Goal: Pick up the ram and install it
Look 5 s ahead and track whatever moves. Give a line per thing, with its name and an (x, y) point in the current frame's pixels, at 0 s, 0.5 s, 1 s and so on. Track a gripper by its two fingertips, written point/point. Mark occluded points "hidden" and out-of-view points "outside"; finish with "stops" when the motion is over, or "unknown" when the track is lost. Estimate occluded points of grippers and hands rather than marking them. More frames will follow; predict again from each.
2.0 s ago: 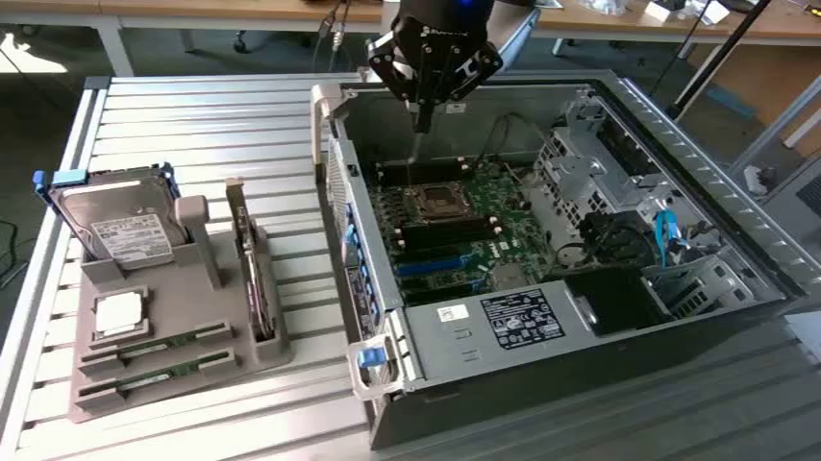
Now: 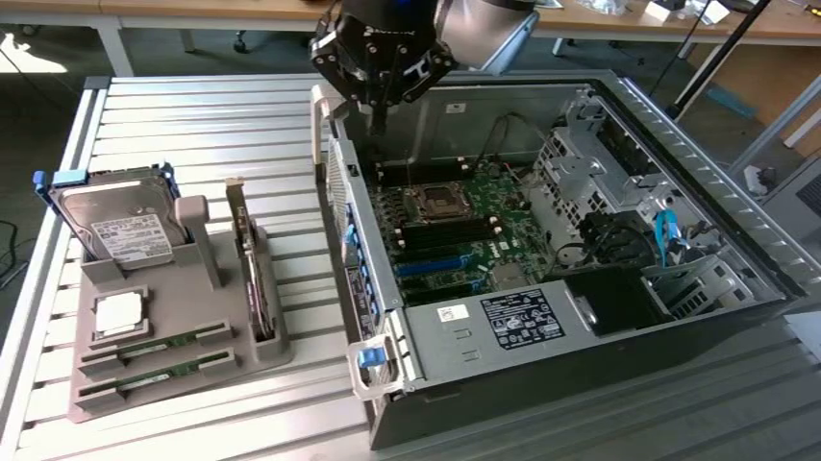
gripper: (381, 122)/(381, 122) (353, 124)/(353, 124) (322, 126)/(321, 126) (288, 129)/(287, 129) (262, 131)/(261, 131) (236, 133)/(235, 133) (198, 136)/(197, 136) (169, 138)/(169, 138) (166, 139)/(165, 139) (166, 146)/(165, 146) (165, 157)/(164, 157)

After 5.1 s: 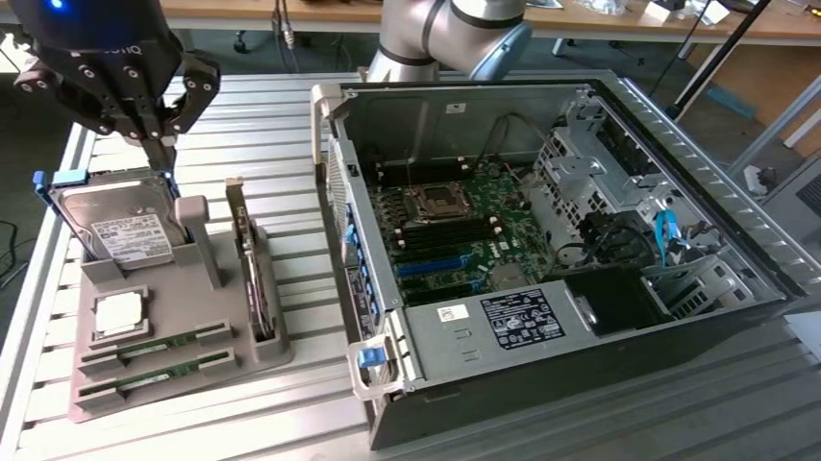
gripper: (165, 160)/(164, 160) (164, 171)/(163, 171) (163, 182)/(162, 182) (162, 194)/(161, 194) (161, 207)/(160, 207) (160, 218)/(159, 218) (159, 231)/(158, 231) (158, 244)/(157, 244) (158, 256)/(157, 256) (158, 262)/(157, 262) (159, 263)/(158, 263)

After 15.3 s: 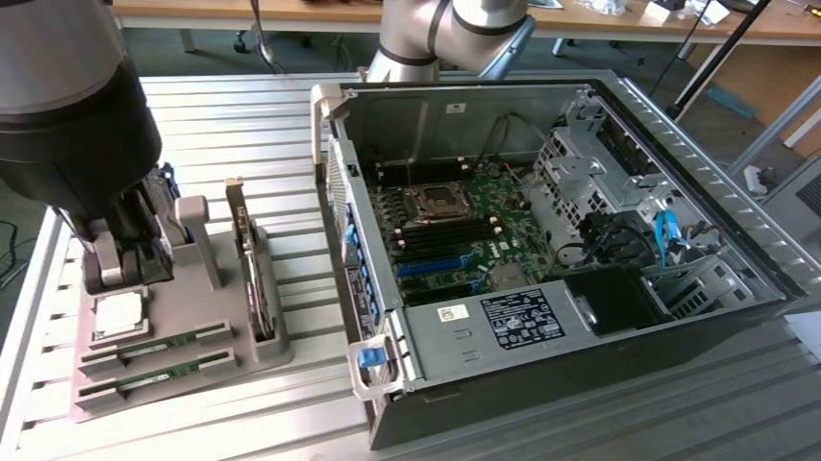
gripper: (158, 270)/(159, 271) (162, 277)/(162, 278) (165, 284)/(165, 285) (168, 290)/(168, 291) (171, 296)/(171, 296) (173, 301)/(173, 302) (175, 306)/(175, 307) (178, 311)/(178, 312) (180, 316)/(180, 316) (182, 321)/(182, 322) (184, 327)/(184, 328)

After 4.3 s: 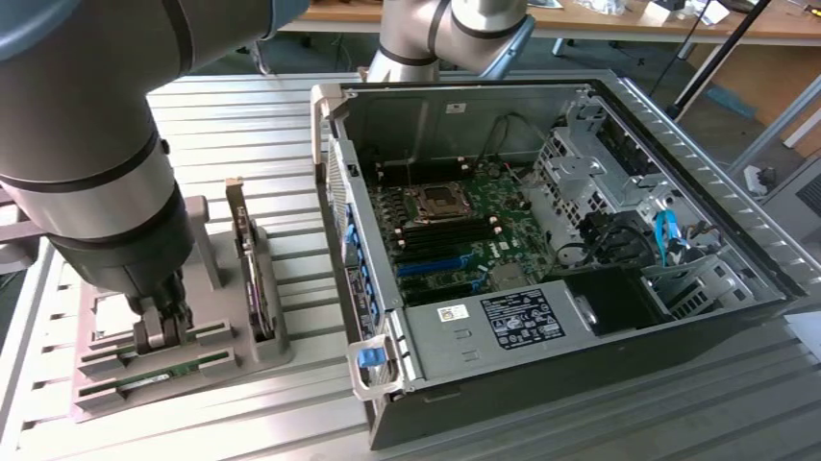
gripper: (181, 319)/(181, 320) (183, 325)/(183, 325) (185, 331)/(185, 331) (186, 337)/(186, 338) (188, 344)/(188, 345) (189, 350)/(189, 350) (190, 352)/(190, 352) (190, 351)/(190, 353) (188, 343)/(192, 362) (167, 347)/(170, 366) (155, 349)/(158, 369)

